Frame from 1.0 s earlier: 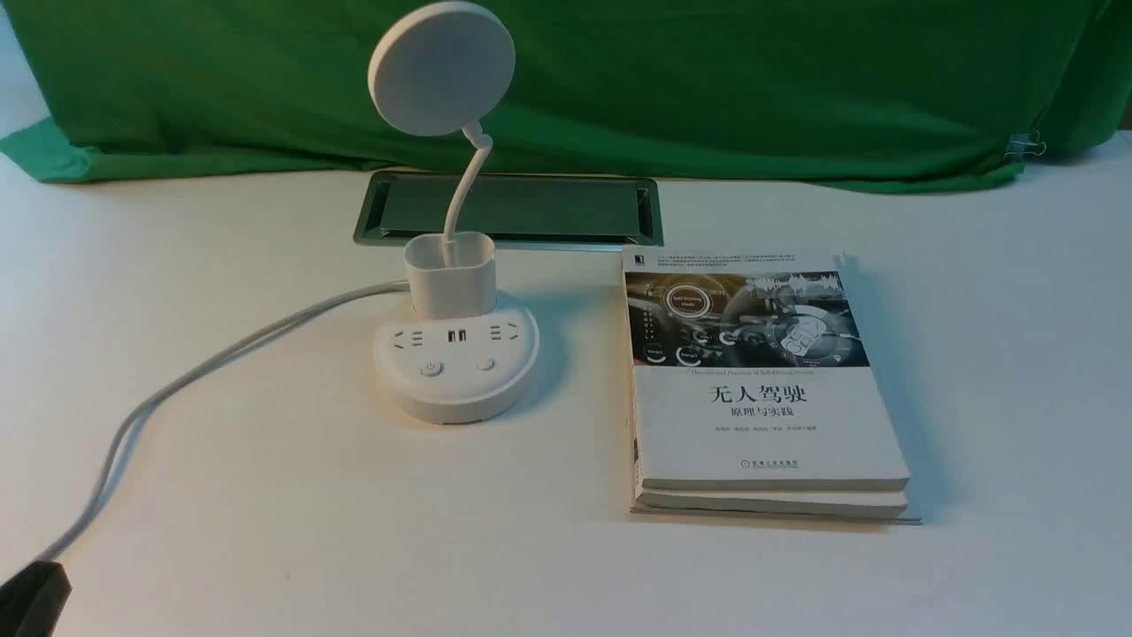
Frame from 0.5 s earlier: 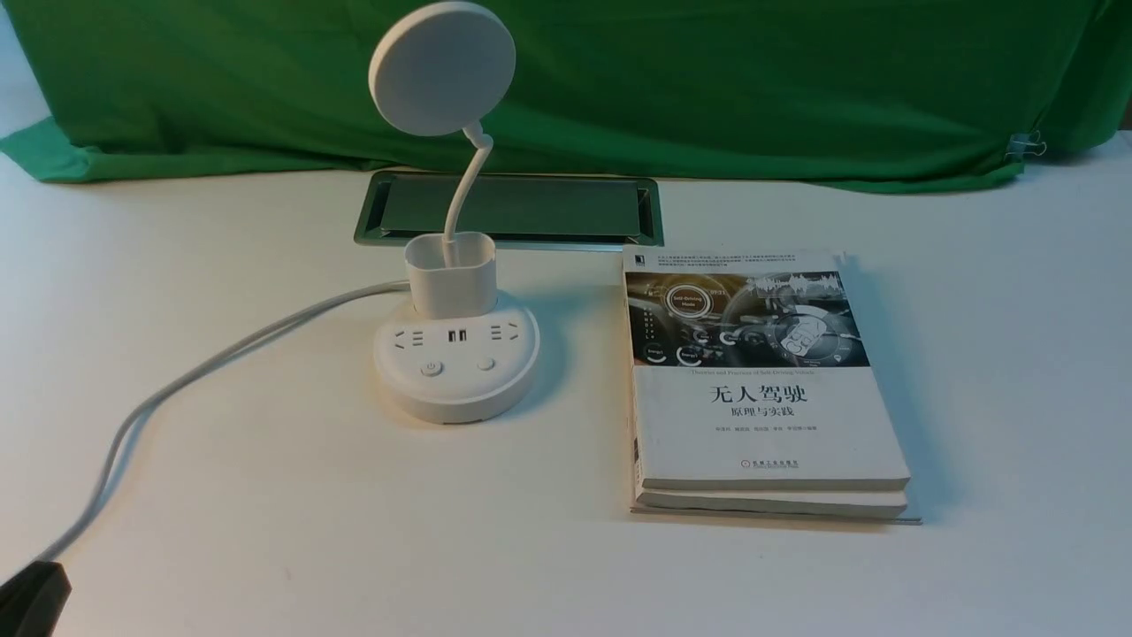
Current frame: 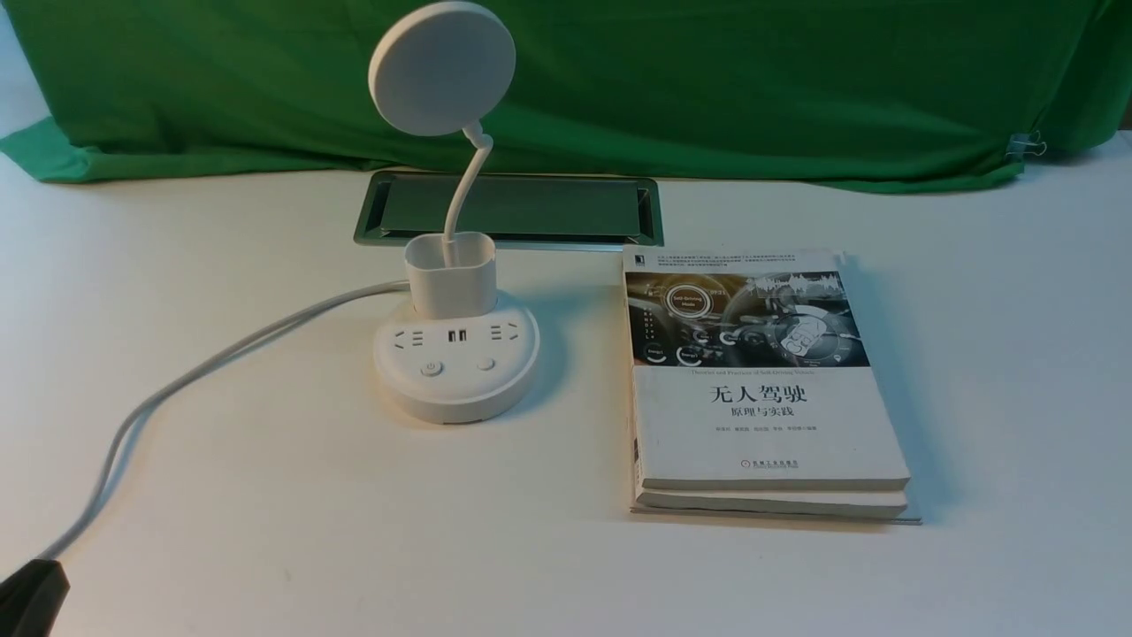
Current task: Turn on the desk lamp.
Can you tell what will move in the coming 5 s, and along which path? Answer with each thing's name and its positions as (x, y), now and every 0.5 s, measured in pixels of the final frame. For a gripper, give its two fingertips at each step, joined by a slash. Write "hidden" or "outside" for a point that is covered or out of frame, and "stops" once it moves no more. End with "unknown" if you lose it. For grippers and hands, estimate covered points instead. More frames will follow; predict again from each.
robot's left gripper: (33, 577)/(34, 577) outside outside (303, 465)/(303, 464) (526, 387)/(526, 387) (513, 357)/(513, 357) (515, 365)/(515, 365) (523, 354)/(523, 354) (567, 430)/(567, 430) (338, 343)/(338, 343) (268, 544)/(268, 544)

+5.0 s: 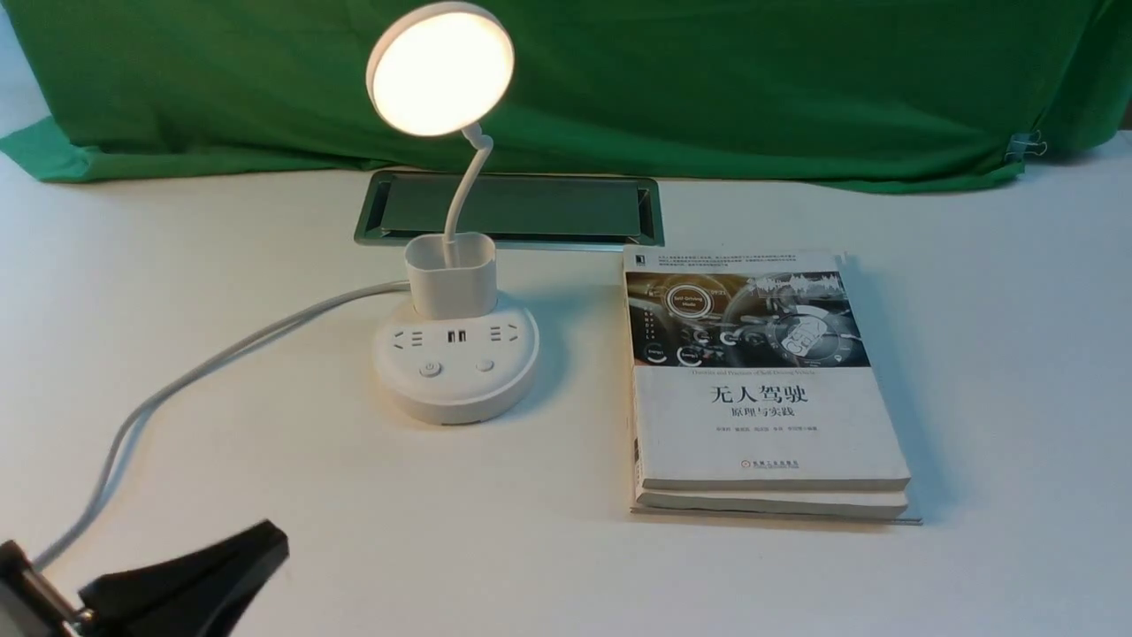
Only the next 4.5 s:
robot's left gripper: (268, 544)/(268, 544) (48, 482)/(48, 482) (49, 577)/(49, 577) stops

